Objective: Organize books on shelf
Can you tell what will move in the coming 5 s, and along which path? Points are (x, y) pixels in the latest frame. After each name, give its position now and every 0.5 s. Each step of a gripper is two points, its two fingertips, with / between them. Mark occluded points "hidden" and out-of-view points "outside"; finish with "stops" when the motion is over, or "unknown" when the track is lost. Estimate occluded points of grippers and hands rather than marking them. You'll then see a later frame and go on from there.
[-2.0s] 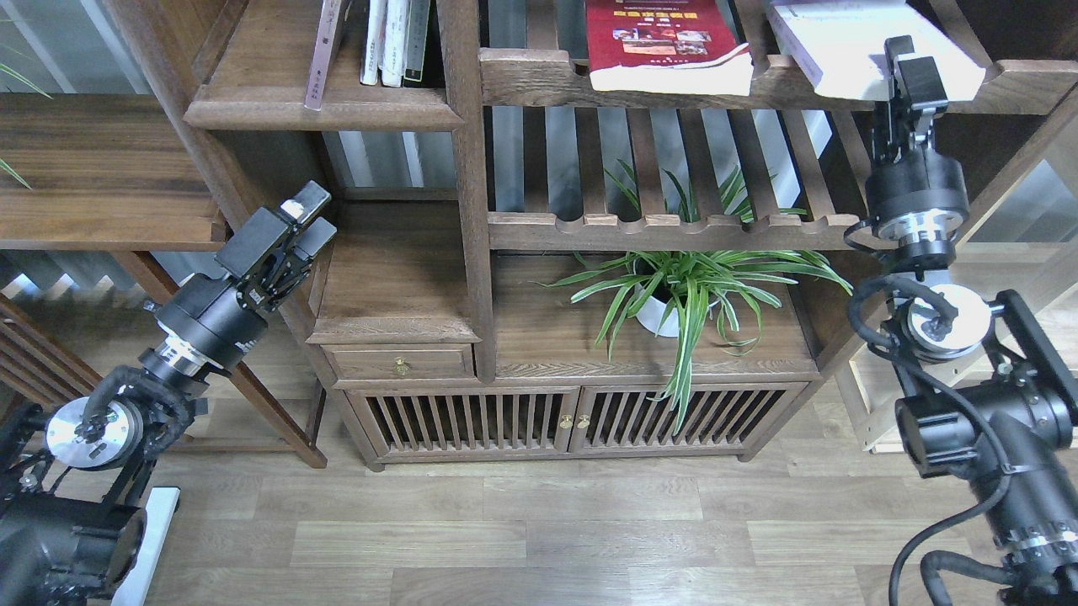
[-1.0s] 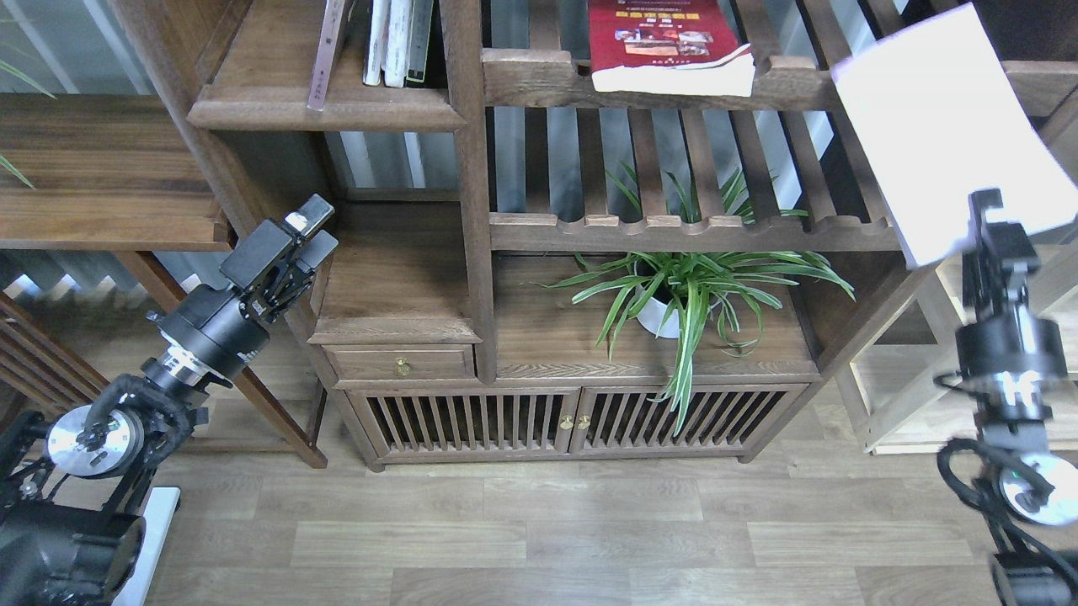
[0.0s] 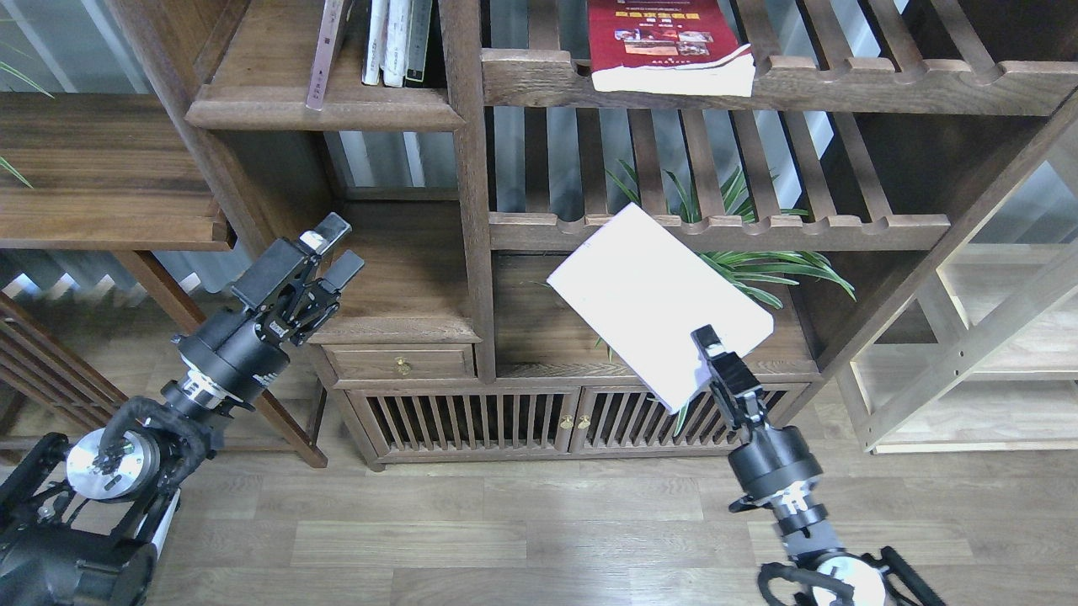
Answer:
white book: (660, 306) (604, 313) (578, 315) (521, 340) (483, 368) (475, 381) (471, 386) (468, 387) (465, 383) (427, 355) (338, 279)
robot's left gripper: (333, 213)/(398, 269) (348, 288)/(407, 341) (396, 340)/(452, 387) (398, 357)/(455, 400) (414, 372)/(469, 417) (449, 381)/(488, 415) (471, 382)/(505, 416) (490, 392)/(496, 398) (489, 392)/(489, 392) (459, 371)/(459, 371) (401, 311)/(401, 311)
robot's right gripper: (703, 331)/(700, 332) (648, 336)/(646, 338) (626, 342)/(623, 343) (573, 359)/(570, 361) (543, 383)/(540, 386) (535, 395)/(533, 397) (533, 401)/(530, 403) (533, 400)/(530, 403) (552, 391)/(519, 417) (611, 366)/(553, 405) (685, 369)/(621, 400)

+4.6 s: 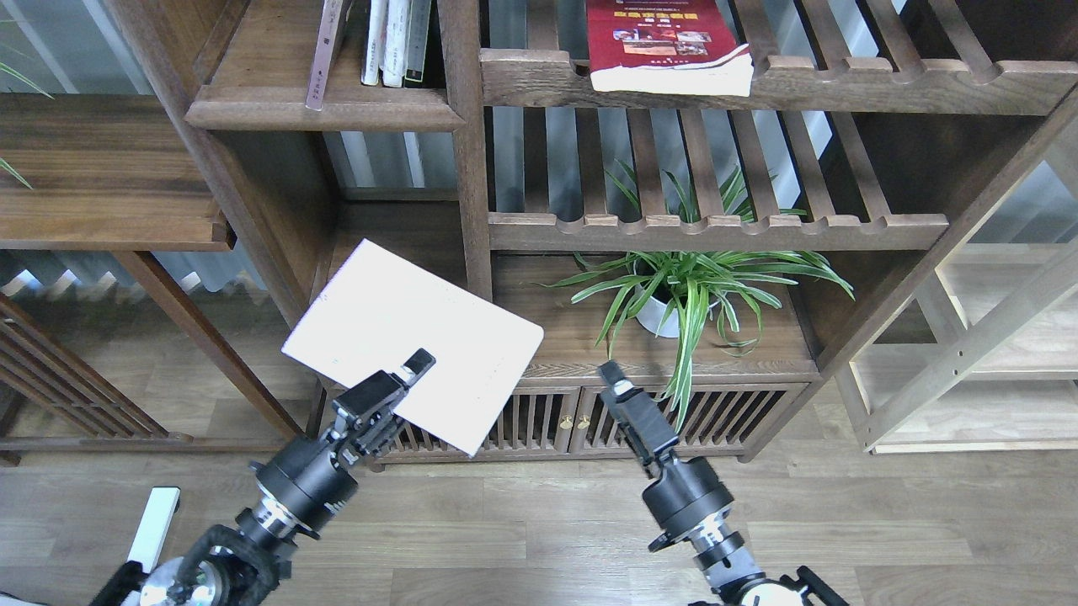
white book: (413, 345) (316, 260) (220, 174) (136, 104) (88, 75) (114, 45) (158, 18) (197, 3) (223, 0) (232, 1) (245, 2)
robot's left gripper: (446, 363)/(446, 363) (375, 287)/(375, 287) (270, 197)/(271, 198) (145, 136)/(147, 137) (86, 86)/(89, 89) (137, 17)/(140, 21) outside outside outside outside outside
robot's right gripper: (633, 361)/(574, 396) (686, 370)/(622, 401) (685, 359)/(621, 391) (686, 356)/(621, 387) (676, 341)/(611, 373) (674, 333)/(610, 366) (675, 324)/(610, 357) (672, 320)/(607, 353) (672, 310)/(606, 343) stops

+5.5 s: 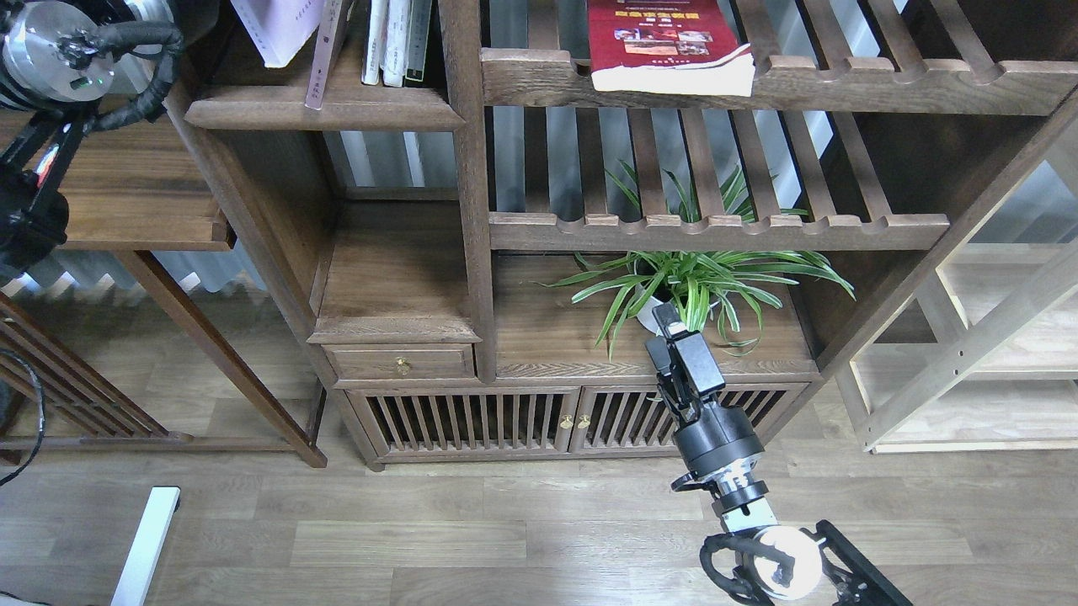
white book: (278, 7) (295, 20) (300, 32) stops
robot's left gripper: outside outside outside/(311, 17) outside outside outside outside outside outside outside (284, 43)/(372, 127)
robot's right gripper: (690, 312)/(622, 337) (696, 340)/(628, 363) (696, 360)/(628, 383) (693, 375)/(626, 398) (689, 379)/(623, 403) (683, 382)/(617, 407) (683, 380)/(617, 405) (677, 337)/(610, 363) (684, 317)/(615, 342) (709, 284)/(637, 305) (699, 226)/(624, 250)

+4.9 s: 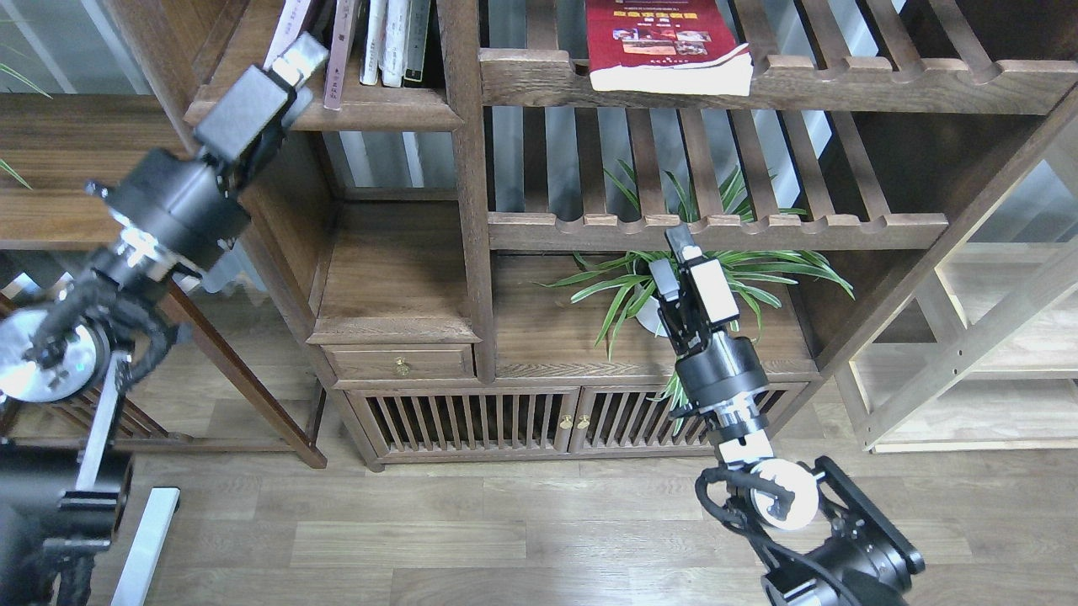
red book: (662, 25) (662, 25) (662, 25) (662, 25) (662, 25) (663, 19) (649, 22) (686, 68) (727, 160) (688, 260) (604, 305)
robot's left gripper: (283, 28)/(372, 114) (289, 150)/(373, 218) (284, 214)/(364, 277) (258, 232)/(341, 293) (253, 233)/(337, 293) (253, 236)/(337, 296) (248, 239)/(332, 298) (250, 241)/(333, 300) (270, 247)/(351, 307) (323, 285)/(394, 348) (329, 290)/(400, 354)
robot's right gripper: (700, 235)/(625, 259) (689, 156)/(608, 182) (668, 124)/(588, 155) (686, 77)/(605, 106) (685, 59)/(604, 89) (668, 45)/(645, 52) (654, 47)/(651, 48) (687, 106)/(684, 107) (736, 210)/(733, 211) (695, 297)/(691, 298) (622, 327)/(618, 328)

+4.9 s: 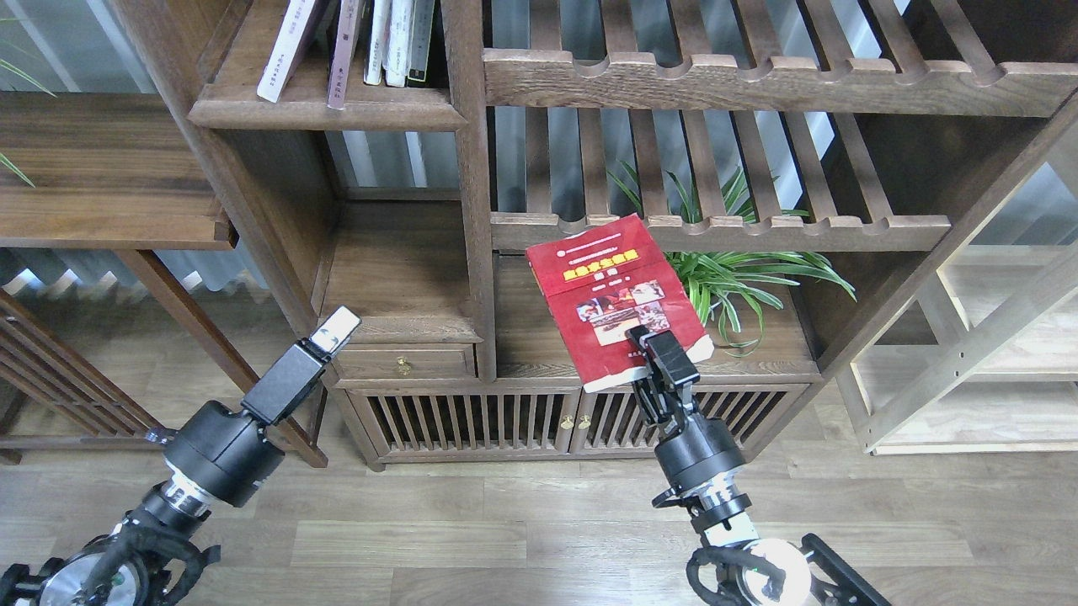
red book: (617, 303) (543, 318) (467, 345) (437, 369) (427, 385) (425, 392) (424, 394) (420, 391) (397, 399) (330, 374) (244, 311)
robot's left gripper: (327, 290)/(398, 354) (320, 307)/(396, 364) (304, 355)/(377, 398) (346, 373)/(413, 419) (382, 374)/(439, 418) (415, 377)/(451, 407) (435, 388)/(446, 397) (423, 385)/(424, 386) (411, 399)/(411, 399) (350, 380)/(350, 381) (270, 320)/(270, 321)
robot's right gripper: (628, 326)/(625, 328) (556, 347)/(552, 348) (485, 366)/(482, 369) (465, 393)/(462, 396) (456, 403)/(453, 406) (452, 410)/(449, 413) (453, 409)/(448, 414) (461, 400)/(448, 413) (536, 351)/(473, 403) (597, 330)/(531, 369) (603, 331)/(539, 370)

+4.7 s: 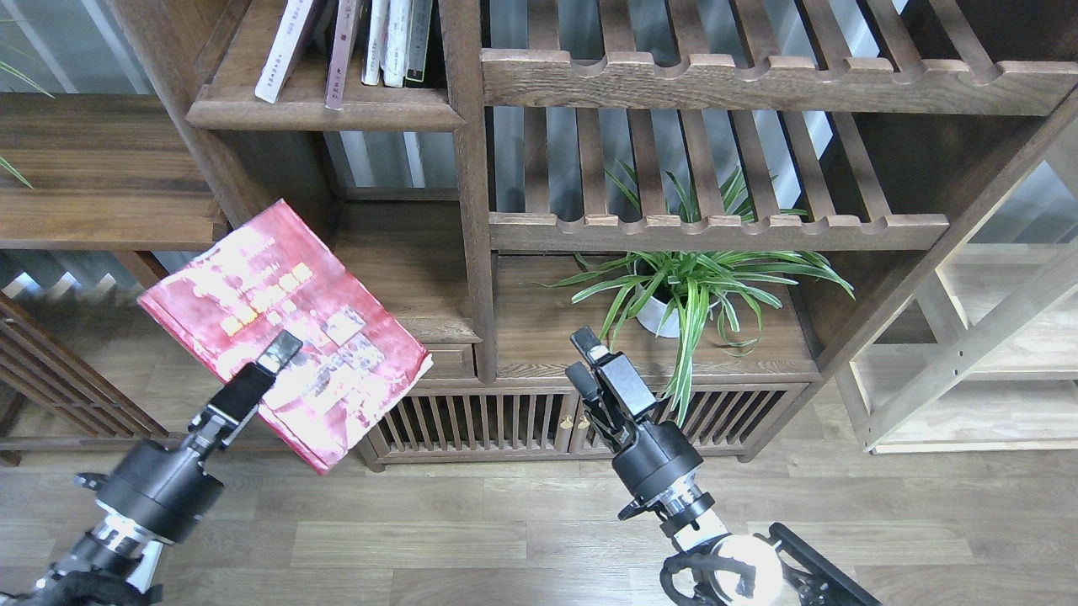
white book: (296, 32) (296, 32) (296, 32) (296, 32) (296, 32) (296, 32) (296, 32) (296, 32) (299, 33) (304, 34) (325, 36)
red book: (285, 333) (205, 290) (144, 225) (107, 136) (69, 47) (85, 15) (131, 2) (186, 0) (230, 0) (272, 1) (293, 8)
robot's left gripper: (310, 344)/(310, 344) (246, 309)/(246, 310) (137, 207)/(138, 208) (44, 35)/(45, 37) outside outside outside outside outside outside outside
robot's right gripper: (604, 331)/(539, 369) (606, 329)/(542, 366) (606, 322)/(542, 359) (605, 321)/(541, 358) (600, 310)/(536, 349) (596, 303)/(532, 343) (600, 294)/(534, 334) (608, 294)/(542, 332) (620, 289)/(554, 323) (627, 294)/(561, 326) (628, 300)/(562, 332)

